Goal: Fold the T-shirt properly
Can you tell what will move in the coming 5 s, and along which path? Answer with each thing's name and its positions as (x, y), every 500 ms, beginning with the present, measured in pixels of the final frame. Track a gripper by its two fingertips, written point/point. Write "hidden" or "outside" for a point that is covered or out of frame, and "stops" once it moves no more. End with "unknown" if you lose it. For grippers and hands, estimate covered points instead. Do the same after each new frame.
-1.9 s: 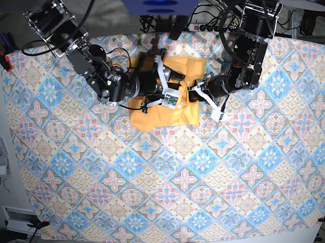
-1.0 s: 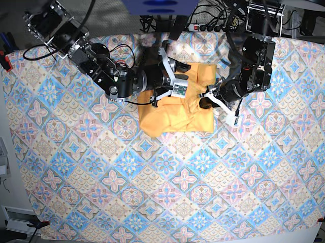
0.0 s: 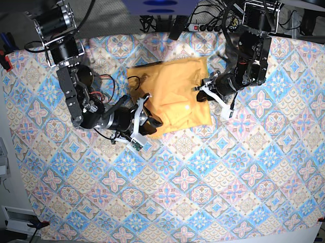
yellow T-shirt: (172, 96) (169, 94) (166, 92) (166, 92) (166, 92) (166, 92) (167, 91) (169, 90) (169, 89) (171, 89) (172, 88)
robot's left gripper: (197, 92)/(194, 92) (206, 86)/(188, 85) (214, 99)/(197, 101) (187, 115)/(168, 113) (183, 115)/(164, 111) (175, 111)/(173, 111) (180, 108)/(178, 107) (184, 114)/(170, 110) (182, 116)/(167, 111) (173, 112)/(172, 111) (177, 107)/(176, 107)
robot's right gripper: (156, 119)/(150, 125) (167, 93)/(162, 99) (167, 81)/(162, 87) (174, 67)/(170, 74) stops

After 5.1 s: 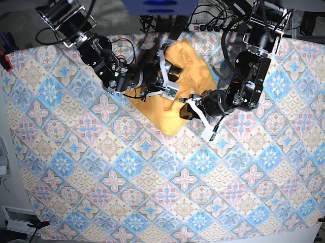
robot's left gripper: (182, 108)/(181, 108) (192, 109)/(185, 107) (193, 120)/(173, 113) (190, 115)/(176, 111) (184, 114)/(182, 113) (203, 109)/(201, 109) (203, 114)/(196, 114) (194, 111)/(181, 110) (188, 107)/(186, 107) (190, 105)/(188, 104) (200, 101)/(194, 100)

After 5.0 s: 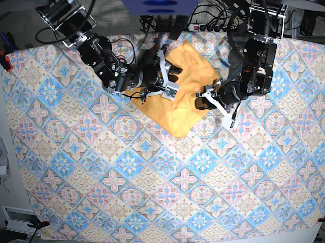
yellow T-shirt: (177, 89) (177, 89) (177, 89) (177, 89) (179, 89) (181, 88) (185, 88) stops
robot's left gripper: (200, 101)/(194, 100) (192, 102)/(181, 100) (183, 102)/(182, 102) (193, 101)/(192, 101) (208, 98)/(208, 98) (218, 90)/(218, 90) (234, 83)/(234, 83) (221, 102)/(220, 102) (197, 87)/(197, 87) (203, 87)/(202, 87) (190, 76)/(190, 76)
robot's right gripper: (174, 67)/(171, 74) (174, 67)/(171, 74) (174, 67)/(170, 74) (174, 67)/(170, 74) (171, 67)/(168, 74) (171, 67)/(168, 74) (166, 66)/(163, 73) (165, 70)/(161, 77) (152, 106)/(147, 113) (155, 110)/(153, 112) (170, 117)/(168, 120)

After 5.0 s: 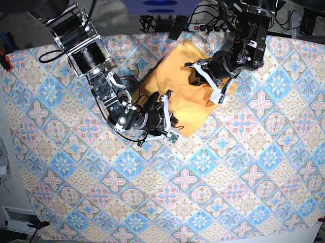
yellow T-shirt: (185, 88) (185, 88) (176, 89) (173, 87) (171, 85) (170, 85) (169, 86) (168, 87) (170, 87) (173, 87) (175, 87)
robot's left gripper: (190, 76)/(190, 76) (192, 62)/(191, 62) (200, 75)/(200, 75) (195, 110)/(195, 110) (197, 90)/(196, 90) (187, 67)/(186, 67) (191, 72)/(191, 72) (203, 84)/(202, 84) (205, 116)/(205, 116) (202, 100)/(202, 100) (214, 77)/(213, 76)
robot's right gripper: (170, 117)/(168, 120) (182, 118)/(180, 121) (155, 105)/(153, 108) (139, 88)/(137, 91) (144, 106)/(142, 109) (157, 107)/(155, 110) (153, 113)/(151, 116) (134, 111)/(132, 114) (123, 98)/(121, 101) (124, 102)/(122, 105) (150, 83)/(148, 86)

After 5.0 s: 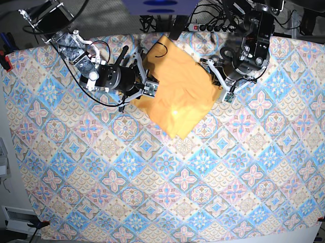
yellow T-shirt: (175, 87) (171, 90) (169, 96) (168, 98) (167, 100) (164, 103) (147, 117) (134, 122) (134, 122) (130, 124) (113, 133)
robot's left gripper: (214, 77)/(213, 76) (205, 94)/(205, 94) (195, 114)/(194, 113) (208, 119)/(208, 119) (241, 101)/(241, 101) stops
robot's right gripper: (150, 83)/(148, 86) (149, 81)/(148, 85) (156, 69)/(155, 72) (183, 65)/(183, 69) (186, 65)/(185, 69) (186, 80)/(184, 83) (153, 111)/(151, 113) (148, 116)/(146, 118) (168, 99)/(166, 101) (157, 105)/(155, 107) (140, 119)/(138, 121)

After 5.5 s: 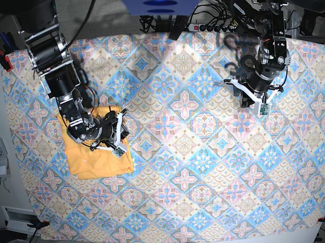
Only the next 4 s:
robot's left gripper: (239, 100)/(239, 100) (236, 93)/(236, 93) (230, 72)/(230, 72) (224, 41)/(224, 41) (224, 14)/(224, 14) outside outside (217, 6)/(216, 6) (224, 15)/(224, 15)
robot's right gripper: (123, 129)/(121, 131) (126, 118)/(124, 120) (89, 82)/(87, 83) (82, 35)/(79, 36) outside outside outside (125, 1)/(123, 1) (139, 9)/(137, 8)

